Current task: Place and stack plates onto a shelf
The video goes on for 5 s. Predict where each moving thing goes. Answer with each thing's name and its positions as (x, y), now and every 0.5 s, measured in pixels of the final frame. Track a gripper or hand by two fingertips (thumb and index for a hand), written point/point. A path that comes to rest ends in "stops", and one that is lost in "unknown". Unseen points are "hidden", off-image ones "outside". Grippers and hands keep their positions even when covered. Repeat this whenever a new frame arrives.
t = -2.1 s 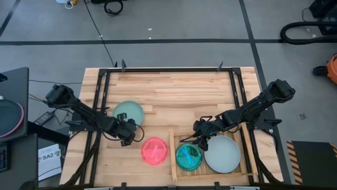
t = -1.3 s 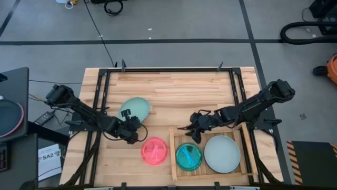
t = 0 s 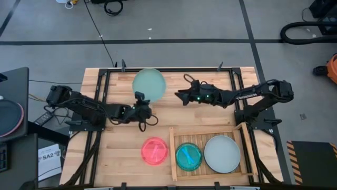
light green plate: (149, 85) (156, 83) (162, 85) (164, 85) (165, 85) (166, 84) (170, 77) (174, 69) (185, 70) (195, 91) (207, 127)
robot's left gripper: (150, 101)/(150, 101) (151, 96)/(150, 96) (154, 97)/(154, 97) (156, 96)/(156, 96) (156, 96)/(155, 96) (157, 95)/(155, 97) stops
robot's right gripper: (175, 93)/(178, 91) (176, 87)/(179, 86) (177, 86)/(180, 85) (177, 86)/(180, 85) (178, 86)/(179, 86) (179, 84)/(179, 84) (184, 75)/(184, 75) (187, 69)/(187, 69) (198, 68)/(198, 68) (206, 86)/(206, 86) (215, 118)/(215, 118)

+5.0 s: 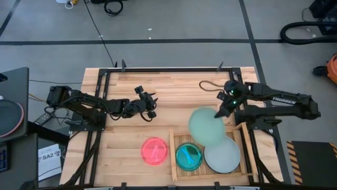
light green plate: (207, 127) (214, 141) (220, 156) (223, 156) stops
robot's left gripper: (155, 93)/(158, 98) (155, 93)/(158, 98) (155, 93)/(158, 98) (156, 93)/(158, 98) (156, 93)/(158, 98) (155, 93)/(158, 98) (155, 93)/(158, 98) (156, 93)/(158, 98) (155, 93)/(158, 98) (160, 103)/(161, 108) (152, 124)/(153, 128)
robot's right gripper: (215, 118)/(215, 118) (219, 132)/(219, 132) (225, 142)/(225, 141) (228, 141)/(228, 141) (228, 141)/(229, 140) (229, 141)/(231, 139) (225, 138)/(227, 132) (215, 126)/(218, 120) (196, 112)/(198, 105) (189, 92)/(192, 86) (189, 91)/(192, 86)

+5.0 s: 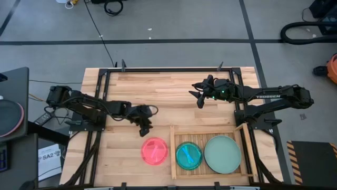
translucent pink plate: (154, 151) (154, 151) (154, 151) (154, 151) (154, 151) (154, 153) (149, 150) (144, 145) (138, 141) (146, 105) (152, 81)
robot's left gripper: (152, 124)/(153, 128) (143, 138)/(144, 142) (140, 142)/(142, 145) (139, 146)/(142, 149) (141, 148)/(144, 151) (142, 150)/(143, 151) (142, 152)/(142, 152) (137, 150)/(137, 150) (128, 135)/(128, 135) (130, 101)/(130, 101) (142, 77)/(142, 77)
robot's right gripper: (189, 91)/(192, 86) (190, 93)/(192, 87) (189, 95)/(191, 89) (189, 95)/(191, 89) (189, 95)/(191, 89) (189, 95)/(191, 89) (189, 95)/(191, 89) (189, 95)/(191, 89) (189, 95)/(191, 89) (188, 92)/(191, 86) (179, 84)/(182, 78)

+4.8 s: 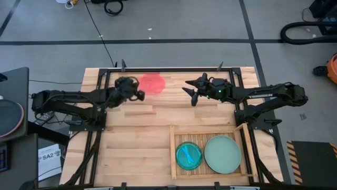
translucent pink plate: (151, 83) (155, 78) (156, 78) (158, 80) (159, 82) (159, 83) (164, 77) (174, 68) (189, 107) (196, 143) (193, 155)
robot's left gripper: (139, 84)/(139, 84) (142, 76)/(142, 77) (143, 76)/(143, 76) (147, 80)/(147, 80) stops
robot's right gripper: (183, 88)/(186, 82) (175, 83)/(179, 76) (170, 83)/(174, 78) (167, 81)/(170, 76) (168, 80)/(169, 78) (168, 79)/(169, 79) (170, 76)/(170, 76) (183, 63)/(183, 63) (195, 96)/(195, 96) (198, 130)/(198, 130) (194, 143)/(194, 143)

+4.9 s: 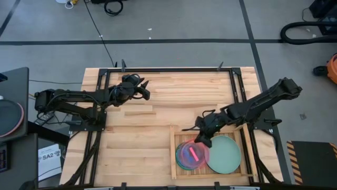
robot's left gripper: (145, 79)/(148, 81) (145, 79)/(148, 81) (144, 79)/(148, 81) (144, 79)/(148, 81) (144, 79)/(148, 81) (144, 79)/(148, 81) (144, 79)/(148, 81) (146, 79)/(150, 82) (148, 85)/(151, 90) (126, 92)/(127, 97) (119, 94)/(120, 99)
robot's right gripper: (195, 142)/(196, 142) (192, 145)/(192, 145) (190, 147)/(191, 147) (190, 148)/(191, 146) (190, 149)/(191, 145) (190, 148)/(191, 144) (194, 141)/(194, 137) (193, 126)/(194, 122) (202, 110)/(201, 104) (210, 103)/(209, 97) (211, 102)/(210, 96)

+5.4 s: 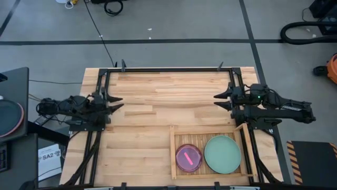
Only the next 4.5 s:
human hand: outside outside outside outside outside outside outside outside (25, 189)/(18, 178) (30, 189)/(25, 179)
robot's left gripper: (123, 99)/(124, 104) (128, 104)/(128, 109) (130, 108)/(130, 113) stops

